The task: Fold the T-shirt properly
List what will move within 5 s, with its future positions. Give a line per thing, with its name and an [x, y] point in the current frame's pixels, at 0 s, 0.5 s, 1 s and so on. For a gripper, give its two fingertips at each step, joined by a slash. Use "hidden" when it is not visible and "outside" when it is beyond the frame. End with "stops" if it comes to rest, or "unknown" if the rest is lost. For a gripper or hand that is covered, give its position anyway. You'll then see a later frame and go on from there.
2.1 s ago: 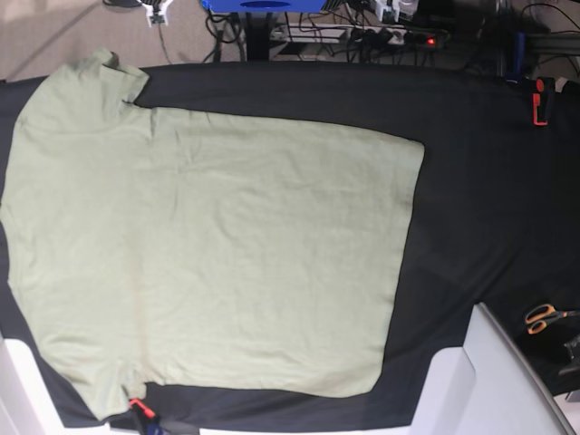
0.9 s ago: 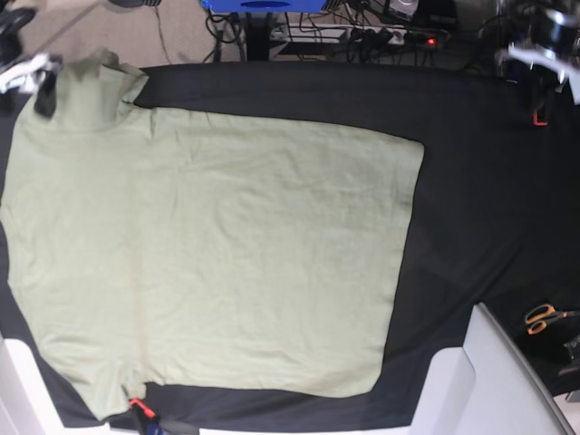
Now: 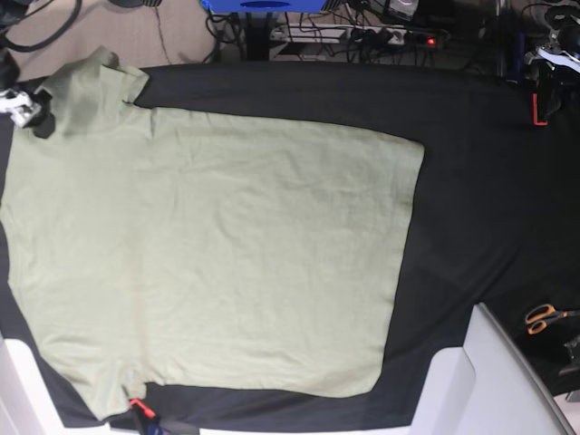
light green T-shirt: [196, 242] [196, 242] [196, 242] [196, 242] [196, 239] [196, 237] [195, 239] [192, 248] [188, 263] [188, 272] [187, 277]
robot's left gripper: [555, 109]/[545, 110] [551, 118]/[542, 119] [506, 115]/[497, 116] [459, 130]/[429, 134] [419, 156]/[391, 161] [400, 142]/[399, 142] [416, 153]/[415, 153] [411, 183]/[410, 183] [411, 223]/[410, 223] [387, 243]/[386, 244] [376, 262]/[375, 263]
robot's right gripper: [46, 135]/[24, 111] [69, 123]/[54, 110] [78, 110]/[77, 110] [78, 110]/[77, 110] [76, 110]/[75, 110] [76, 110]/[75, 109] [68, 102]/[67, 101] [51, 152]/[50, 152] [59, 181]/[58, 180] [70, 205]/[69, 205] [75, 228]/[74, 228]

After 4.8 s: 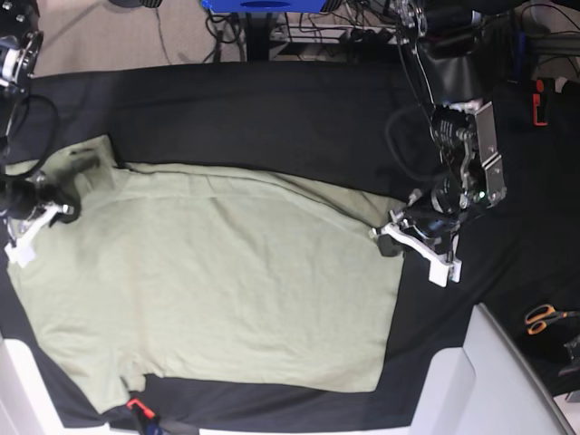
light green T-shirt: [188, 274] [186, 282] [186, 286] [187, 289] [188, 292] [188, 292] [188, 292] [188, 292] [188, 292] [194, 281] [205, 263]
robot's left gripper: [383, 253]/[382, 254] [381, 290]/[379, 290] [377, 292]/[376, 292] [383, 310]/[381, 311] [416, 312]/[383, 328] [448, 236]/[417, 247] [447, 214]/[439, 217] [451, 211]/[427, 219] [403, 229]/[377, 246] [385, 244]/[375, 254] [401, 222]/[401, 222]
robot's right gripper: [74, 221]/[73, 221] [70, 244]/[69, 244] [59, 260]/[58, 260] [53, 264]/[53, 264] [28, 276]/[10, 251] [19, 181]/[13, 149] [7, 218]/[12, 188] [24, 204]/[24, 203] [26, 202]/[26, 201] [26, 199]/[26, 198] [27, 187]/[27, 186]

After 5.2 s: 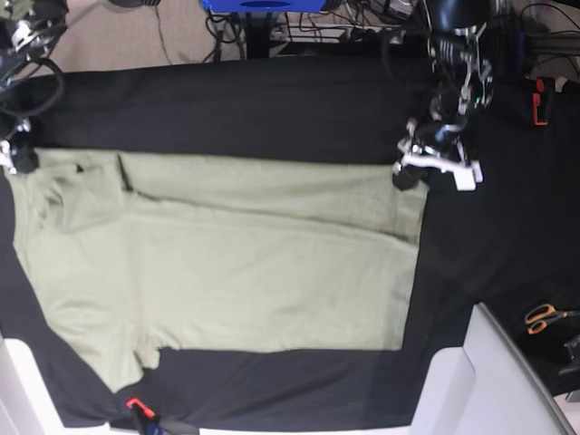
light green T-shirt: [209, 256] [215, 211] [221, 187] [223, 185] [224, 184] [224, 184] [224, 184] [224, 184] [224, 184] [227, 184] [230, 184]
robot's left gripper: [403, 189]/[402, 189] [412, 127]/[412, 127] [430, 99]/[430, 99] [430, 98]/[429, 98] [512, 83]/[491, 99] [573, 161]/[545, 174] [567, 151]/[539, 165] [567, 151]/[539, 165] [563, 144]/[535, 158] [562, 145]/[535, 159] [521, 138]/[486, 146]
robot's right gripper: [26, 170]/[26, 169] [29, 133]/[29, 132] [29, 119]/[28, 118] [34, 116]/[33, 113] [13, 128]/outside [22, 245]/outside [46, 242]/[23, 225] [41, 231]/[35, 226] [42, 227]/[41, 227] [61, 219]/[60, 219] [68, 219]/[67, 219]

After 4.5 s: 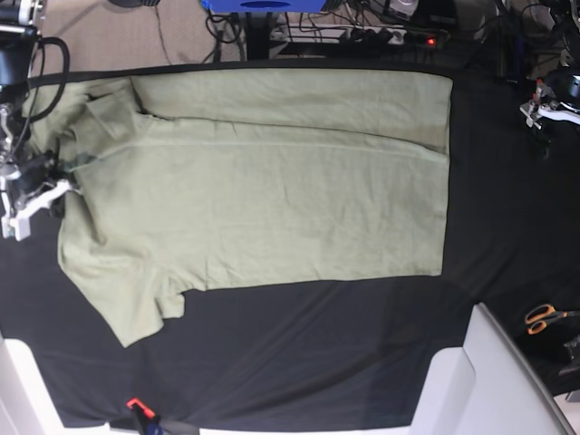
robot's left gripper: [562, 145]/[535, 159] [521, 138]/[486, 146] [522, 146]/[487, 155] [522, 146]/[487, 154] [516, 140]/[483, 149] [517, 139]/[484, 149] [518, 140]/[484, 149] [518, 147]/[485, 157] [518, 146]/[485, 156] [511, 182]/[477, 191] [479, 215]/[448, 227]
robot's right gripper: [61, 219]/[60, 219] [68, 219]/[67, 219] [64, 205]/[63, 204] [80, 183]/[78, 183] [88, 195]/[51, 195] [59, 263]/[31, 247] [79, 253]/[53, 236] [99, 250]/[78, 242] [91, 244]/[91, 244] [84, 268]/[83, 268] [82, 267]/[82, 267]

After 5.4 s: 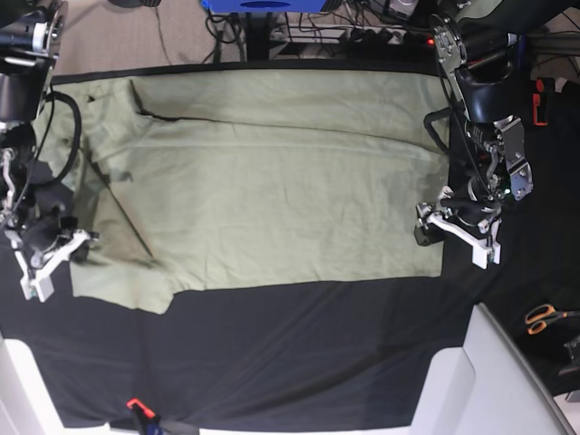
light green T-shirt: [234, 182] [234, 182] [233, 177] [232, 174] [231, 171] [231, 171] [231, 171] [237, 174] [248, 181] [245, 184] [241, 184]
robot's left gripper: [450, 229]/[417, 237] [427, 228]/[426, 228] [444, 214]/[443, 215] [443, 187]/[440, 187] [494, 205]/[458, 214] [467, 219]/[439, 231] [457, 228]/[443, 236] [454, 232]/[453, 233] [482, 283]/[481, 284] [468, 281]/[467, 282] [470, 273]/[469, 273]
robot's right gripper: [83, 263]/[83, 262] [84, 262]/[83, 262] [85, 256]/[84, 256] [85, 257]/[84, 257] [86, 254]/[85, 254] [86, 254]/[85, 254] [85, 254]/[85, 253] [83, 264]/[83, 264] [82, 300]/[81, 300] [78, 285]/[78, 285] [79, 293]/[79, 293]

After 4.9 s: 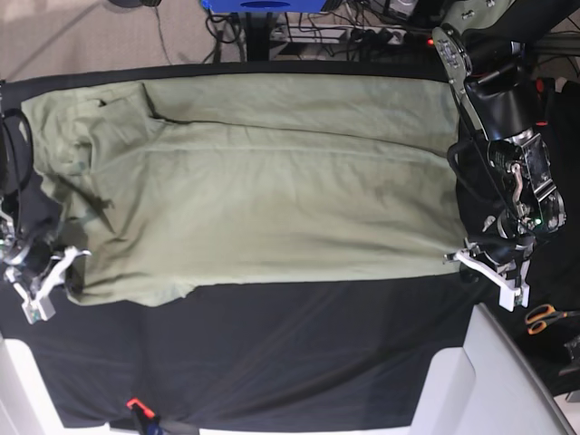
light green T-shirt: [242, 184] [239, 182] [238, 181] [236, 180] [236, 181] [236, 182] [236, 178] [231, 175] [228, 161] [227, 151] [227, 145]
robot's left gripper: [468, 279]/[466, 279] [480, 268]/[478, 268] [477, 262]/[475, 262] [477, 257]/[476, 257] [478, 263]/[476, 263] [478, 263]/[477, 263] [470, 258]/[468, 258] [472, 238]/[470, 238] [484, 208]/[482, 207] [480, 204]/[478, 204] [480, 179]/[478, 179]
robot's right gripper: [78, 294]/[77, 294] [82, 286]/[82, 286] [88, 286]/[87, 286] [103, 290]/[103, 291] [105, 299]/[105, 299] [98, 310]/[97, 310] [96, 281]/[95, 282] [105, 281]/[104, 281] [87, 260]/[86, 260] [70, 235]/[70, 235] [68, 208]/[68, 208]

